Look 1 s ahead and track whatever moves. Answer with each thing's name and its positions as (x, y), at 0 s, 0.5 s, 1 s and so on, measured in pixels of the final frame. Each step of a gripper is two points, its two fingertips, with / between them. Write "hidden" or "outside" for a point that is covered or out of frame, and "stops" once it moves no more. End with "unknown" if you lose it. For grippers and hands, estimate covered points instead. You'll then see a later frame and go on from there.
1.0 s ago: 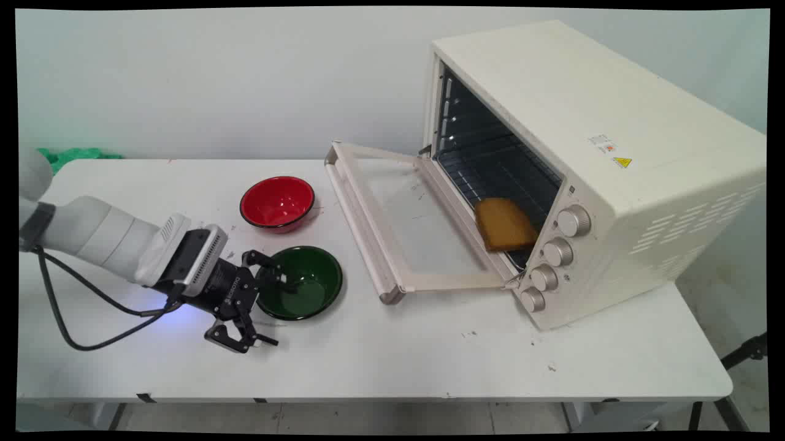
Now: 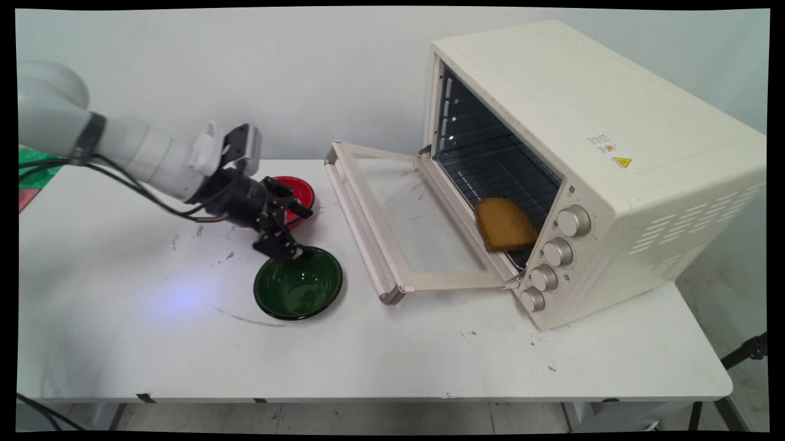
black robot gripper: (312, 214)/(305, 257) (334, 216)/(340, 240) (358, 209)/(356, 219)

